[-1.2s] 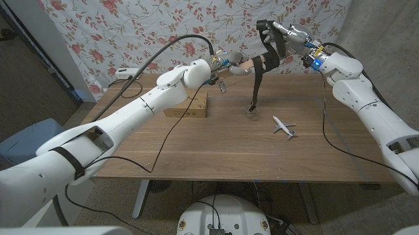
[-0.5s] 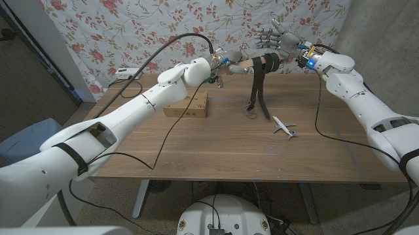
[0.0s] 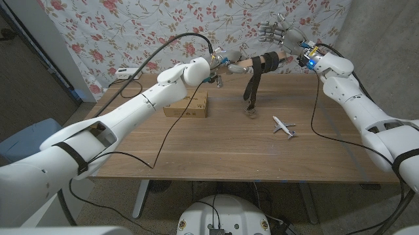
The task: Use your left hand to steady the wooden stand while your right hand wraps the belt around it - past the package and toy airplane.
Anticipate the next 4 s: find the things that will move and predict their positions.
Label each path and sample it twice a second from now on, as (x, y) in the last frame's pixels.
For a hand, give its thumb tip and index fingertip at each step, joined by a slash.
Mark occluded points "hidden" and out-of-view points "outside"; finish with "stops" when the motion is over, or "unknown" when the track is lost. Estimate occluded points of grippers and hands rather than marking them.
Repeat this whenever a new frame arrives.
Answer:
wooden stand: (251, 64) (244, 68) (233, 78) (223, 88) (216, 95) (213, 100) (211, 103) stops
black belt with buckle: (259, 76) (253, 78) (247, 87) (242, 96) (239, 99) stops
left robot hand: (247, 70)/(245, 55) (240, 74)/(236, 59) (232, 82)/(229, 69) (223, 91)/(221, 78) (215, 98)/(214, 86) (208, 103)/(209, 91) (206, 104)/(206, 92) (211, 99)/(206, 90) (227, 95)/(221, 83)
right robot hand: (279, 14)/(261, 24) (282, 7)/(265, 16) (282, 5)/(265, 13) (282, 5)/(264, 12) (284, 6)/(266, 12) (286, 7)/(268, 12) (288, 7)/(270, 12) (287, 8)/(269, 14) (280, 10)/(264, 16)

